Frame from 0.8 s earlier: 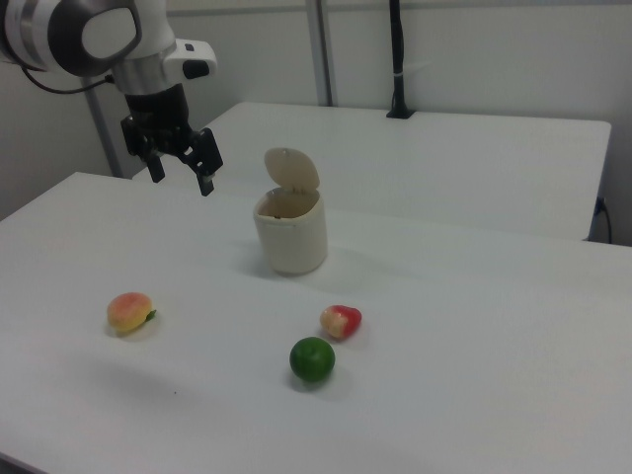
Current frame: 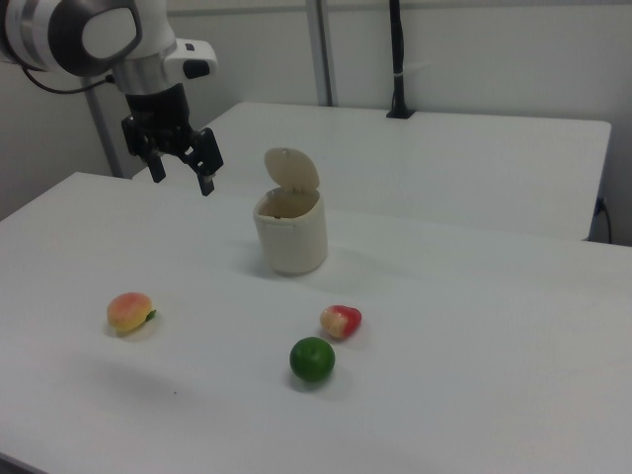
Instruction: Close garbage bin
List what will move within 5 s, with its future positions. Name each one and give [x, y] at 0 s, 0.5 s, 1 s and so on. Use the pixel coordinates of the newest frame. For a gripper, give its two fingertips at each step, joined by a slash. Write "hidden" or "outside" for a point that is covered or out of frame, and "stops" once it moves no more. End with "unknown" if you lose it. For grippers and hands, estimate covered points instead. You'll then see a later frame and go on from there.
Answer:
cream garbage bin lid: [291, 170] [291, 170] [291, 170] [291, 170] [291, 170] [291, 170] [291, 170] [291, 171] [290, 174] [289, 178] [288, 184]
gripper: [208, 191]/[164, 180] [204, 193]/[173, 186] [197, 186]/[190, 185] [214, 162]/[214, 162] [251, 127]/[250, 127] [281, 121]/[280, 120] [290, 127]/[289, 127] [286, 138]/[286, 138] [288, 143]/[287, 143] [287, 155]/[286, 155] [275, 174]/[275, 174]

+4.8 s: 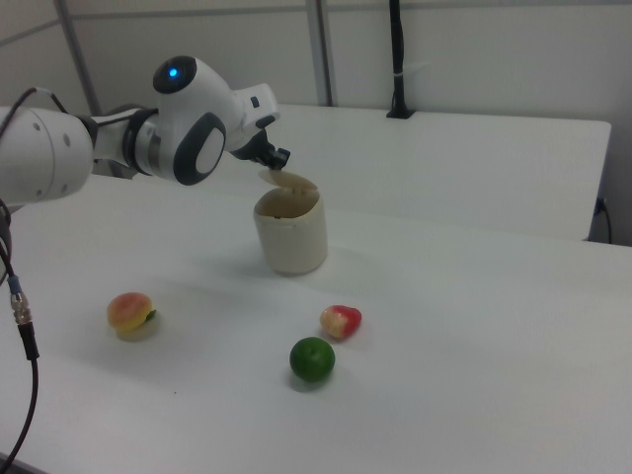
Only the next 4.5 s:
cream garbage bin lid: [288, 180] [288, 192] [287, 200] stops
gripper: [279, 169]/[279, 169] [279, 190]/[278, 190] [279, 205]/[279, 205] [279, 209]/[279, 209] [280, 208]/[279, 208] [280, 196]/[279, 195] [263, 195]/[234, 186] [231, 192]/[189, 179] [189, 185]/[147, 171] [201, 179]/[158, 166]

